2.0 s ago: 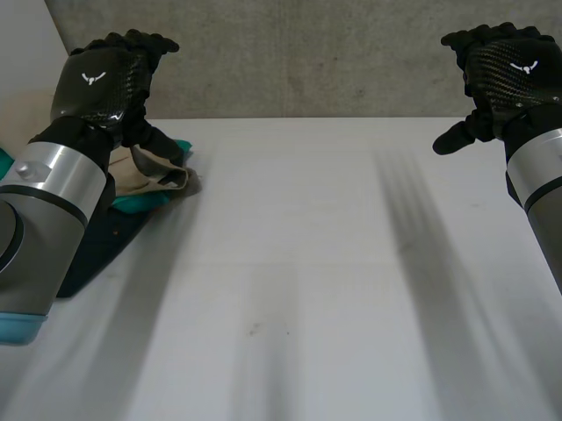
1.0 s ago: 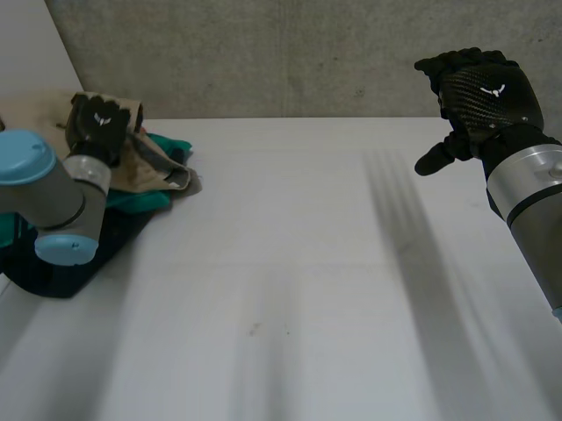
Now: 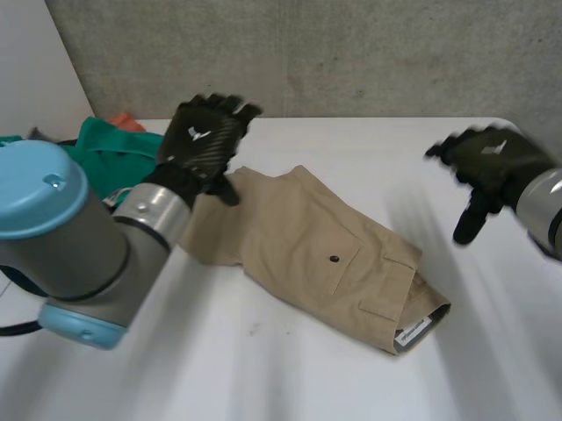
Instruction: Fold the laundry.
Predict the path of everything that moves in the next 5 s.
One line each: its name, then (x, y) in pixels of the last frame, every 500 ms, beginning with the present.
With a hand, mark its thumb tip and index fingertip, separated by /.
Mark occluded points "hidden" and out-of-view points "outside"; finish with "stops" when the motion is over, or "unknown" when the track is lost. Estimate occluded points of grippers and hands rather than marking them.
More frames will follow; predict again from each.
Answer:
khaki shorts: (312, 253) (310, 204) (308, 155) (304, 159) (299, 198) (294, 237) (305, 182) (321, 175) (310, 231) (303, 259) (305, 253)
left robot hand: (234, 201)/(259, 111) (200, 124)/(219, 64) (165, 48)/(179, 18) (163, 95)/(180, 65) (184, 223)/(208, 174) (205, 352)/(237, 282) (180, 157)/(193, 116) outside (202, 139)/(214, 47) (203, 291)/(225, 212) (210, 366)/(234, 311)
right robot hand: (459, 239)/(428, 153) (470, 173)/(447, 106) (481, 106)/(466, 58) (469, 126)/(452, 83) (441, 205)/(415, 157) (413, 284)/(378, 230) (459, 153)/(436, 111) (487, 50)/(476, 21) (438, 123)/(420, 61) (434, 255)/(400, 197) (446, 298)/(413, 264)

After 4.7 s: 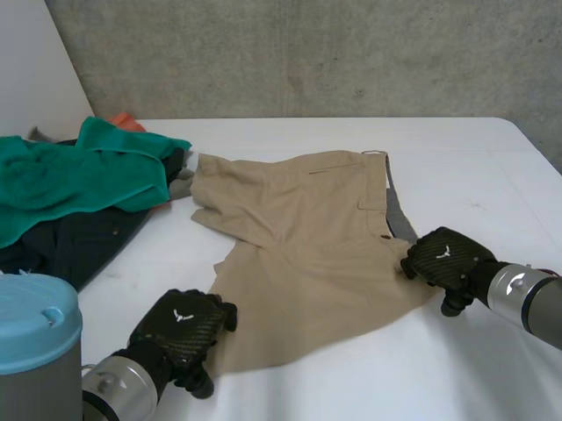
khaki shorts: (303, 259) (306, 249) (307, 248) (307, 252) (312, 250) (344, 258) (344, 231) (346, 222) (382, 234) (377, 241) (359, 246)
left robot hand: (204, 392)/(232, 322) (215, 349)/(236, 303) (220, 304)/(238, 264) (220, 258)/(239, 210) (209, 266)/(220, 230) (224, 238)/(245, 193) (240, 177)/(260, 110) (241, 192)/(264, 112) (236, 200)/(260, 112) (266, 229)/(288, 148) (305, 265)/(325, 196)
right robot hand: (449, 311)/(407, 269) (444, 289)/(417, 260) (440, 300)/(412, 259) (436, 334)/(398, 262) (456, 270)/(438, 241) (473, 239)/(443, 206) (437, 192)/(412, 138) (452, 236)/(441, 207) (449, 208)/(431, 179) (427, 224)/(403, 181) (403, 258)/(375, 199)

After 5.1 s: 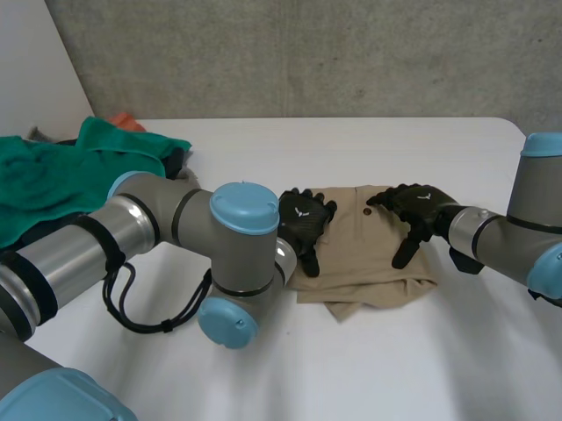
khaki shorts: (356, 247) (356, 247) (356, 247) (362, 224) (457, 183) (518, 173) (518, 181) stops
green towel: (83, 174) (83, 174) (83, 174) (83, 174) (83, 174) (83, 174) (83, 174) (85, 173) (164, 169) (308, 182) (306, 259)
left robot hand: (313, 273)/(333, 205) (306, 226)/(333, 139) (339, 260)/(407, 160) (333, 255)/(401, 156) (341, 241)/(410, 139) (355, 239)/(429, 131) (230, 195)/(277, 100) (102, 153)/(116, 94) (154, 139)/(164, 109) (251, 111)/(264, 74) (272, 167)/(294, 127)
right robot hand: (398, 265)/(370, 203) (437, 226)/(425, 155) (411, 294)/(400, 225) (412, 228)/(405, 190) (502, 183)/(500, 161) outside outside (470, 224)/(431, 145) (465, 254)/(430, 177) (453, 241)/(428, 163) (379, 250)/(348, 187)

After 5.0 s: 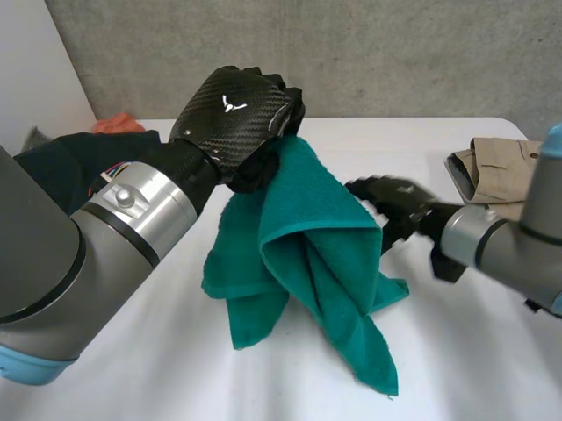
green towel: (306, 259) (308, 260) (310, 260) (312, 261) (312, 263) (319, 258) (344, 246) (345, 131) (328, 157) (328, 224) (342, 233)
left robot hand: (272, 167)/(294, 127) (254, 187)/(275, 137) (235, 206)/(257, 148) (217, 226)/(238, 158) (235, 256)/(247, 200) (236, 212)/(242, 181) (213, 195)/(226, 169) (189, 98)/(199, 72) (196, 167)/(208, 132) (195, 274)/(206, 240) (144, 278)/(155, 249)
right robot hand: (379, 250)/(348, 187) (404, 244)/(377, 192) (428, 238)/(407, 197) (452, 232)/(436, 202) (449, 239)/(434, 210) (458, 224)/(441, 193) (499, 184)/(472, 156) (515, 88)/(502, 59) (482, 162)/(469, 130) (474, 246)/(455, 213) (529, 258)/(511, 231)

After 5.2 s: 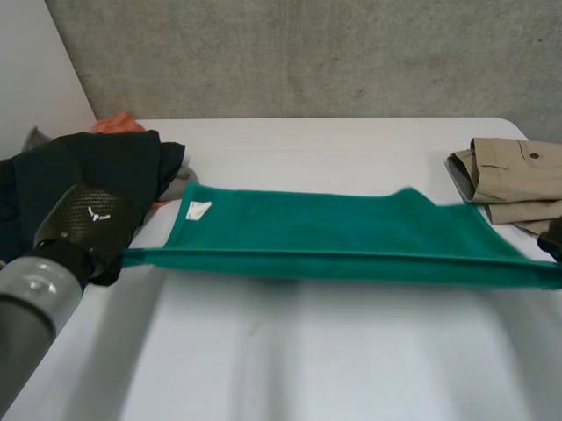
green towel: (347, 239) (354, 175) (345, 141) (329, 252) (342, 268) (342, 257) (342, 257) (343, 257) (358, 258) (391, 271) (343, 273)
left robot hand: (116, 272)/(129, 244) (164, 122)/(177, 88) (172, 141)/(180, 106) (165, 320)/(179, 294) (176, 237)/(189, 210) (198, 219)/(220, 156) (190, 233)/(214, 158) (183, 231)/(207, 149) (188, 233)/(209, 148) (188, 226)/(209, 138) (214, 231)/(241, 143)
right robot hand: (560, 266)/(543, 243) (558, 147)/(543, 114) (523, 142)/(506, 105) (518, 289)/(486, 260) (518, 241)/(490, 214) (499, 232)/(471, 165) (551, 265)/(545, 219) outside (539, 260)/(519, 225) (460, 218)/(443, 174) (304, 288)/(307, 229)

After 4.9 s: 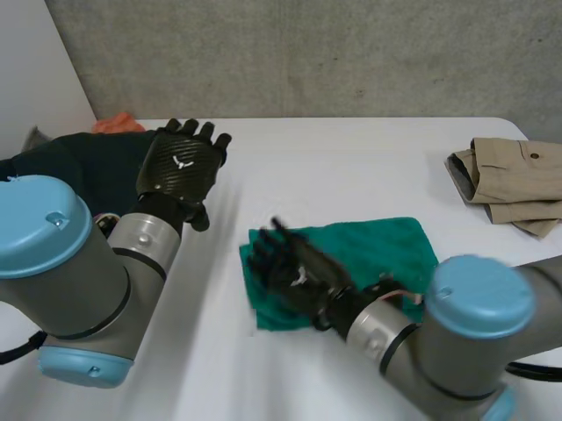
green towel: (341, 272) (353, 275) (314, 272) (321, 282) (314, 285) (310, 278) (306, 272) (346, 244) (454, 186) (518, 154) (519, 161)
left robot hand: (202, 227)/(227, 138) (264, 247)/(299, 166) (220, 234)/(249, 141) (305, 264)/(324, 182) (275, 318)/(289, 243) (288, 289)/(319, 208) (301, 260)/(350, 173) (311, 238)/(371, 144) (318, 224)/(379, 122) (321, 207)/(380, 97) (317, 186)/(371, 66)
right robot hand: (263, 285)/(274, 221) (465, 300)/(439, 263) (285, 296)/(266, 270) (363, 260)/(346, 177) (371, 303)/(342, 234) (356, 300)/(331, 235) (341, 297)/(320, 236) (376, 268)/(359, 214) (487, 200)/(475, 157) (553, 160)/(544, 123) outside

